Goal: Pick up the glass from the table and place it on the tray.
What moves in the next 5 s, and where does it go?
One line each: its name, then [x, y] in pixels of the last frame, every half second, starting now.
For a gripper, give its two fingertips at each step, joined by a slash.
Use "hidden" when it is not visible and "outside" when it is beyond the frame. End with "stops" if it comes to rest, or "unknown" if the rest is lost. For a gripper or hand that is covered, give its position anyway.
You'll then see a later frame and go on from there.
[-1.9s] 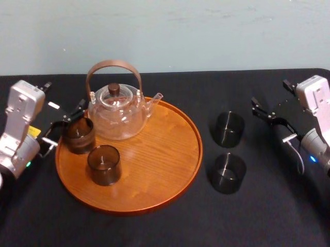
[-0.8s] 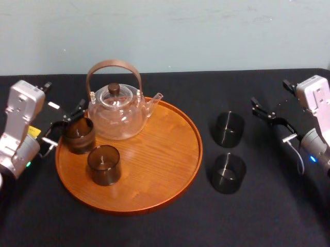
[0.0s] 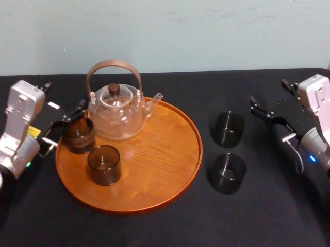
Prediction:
robot's right gripper: [253, 96]/[282, 81] [252, 98]/[281, 84] [250, 114]/[278, 100] [249, 144]/[272, 125] [245, 169]/[264, 146] [242, 176]/[260, 153] [237, 178]/[254, 153] [229, 180]/[245, 154] [224, 178]/[240, 153] [219, 178]/[235, 153] [220, 180]/[236, 156]

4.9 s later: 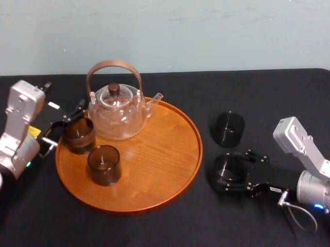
smoky glass cup: [228, 173] [228, 173] [229, 172] [228, 165] [216, 151] [187, 151] [158, 161] [159, 166] [159, 168] stops
robot's right gripper: [219, 180]/[235, 156] [220, 180]/[236, 156] [220, 178]/[235, 156] [221, 175]/[235, 153] [210, 158]/[224, 134] [178, 150]/[191, 126] [151, 170]/[162, 144] [152, 173]/[163, 148] [153, 177]/[164, 152] stops

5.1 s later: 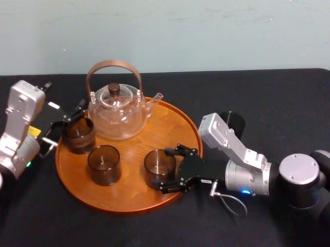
robot's right gripper: [153, 179]/[166, 151] [161, 178]/[174, 150] [184, 170]/[197, 142] [212, 147]/[230, 124] [236, 123]/[259, 104] [237, 131]/[259, 114] [235, 136]/[257, 121] [229, 137]/[250, 123] [224, 134]/[245, 120] [220, 131]/[241, 116] [217, 130]/[238, 116]

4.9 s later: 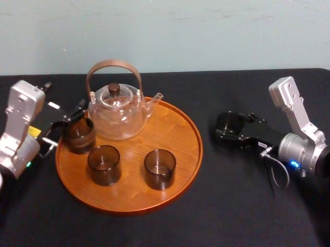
smoky glass cup: [229, 130] [228, 130] [228, 128] [226, 122] [213, 112] [189, 114] [174, 124] [175, 131] [175, 133] stops
robot's right gripper: [218, 130]/[239, 116] [218, 130]/[238, 116] [219, 130]/[237, 117] [218, 124]/[237, 110] [204, 111]/[221, 95] [167, 122]/[182, 103] [165, 127]/[180, 109] [166, 134]/[181, 115] [166, 136]/[181, 118] stops

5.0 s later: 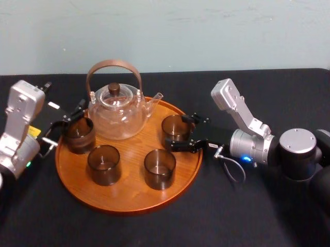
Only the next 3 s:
robot's right gripper: [166, 138]/[182, 118] [172, 138]/[188, 117] [191, 137]/[207, 115] [219, 115]/[240, 96] [239, 100]/[266, 84] [240, 107]/[267, 93] [240, 107]/[267, 92]

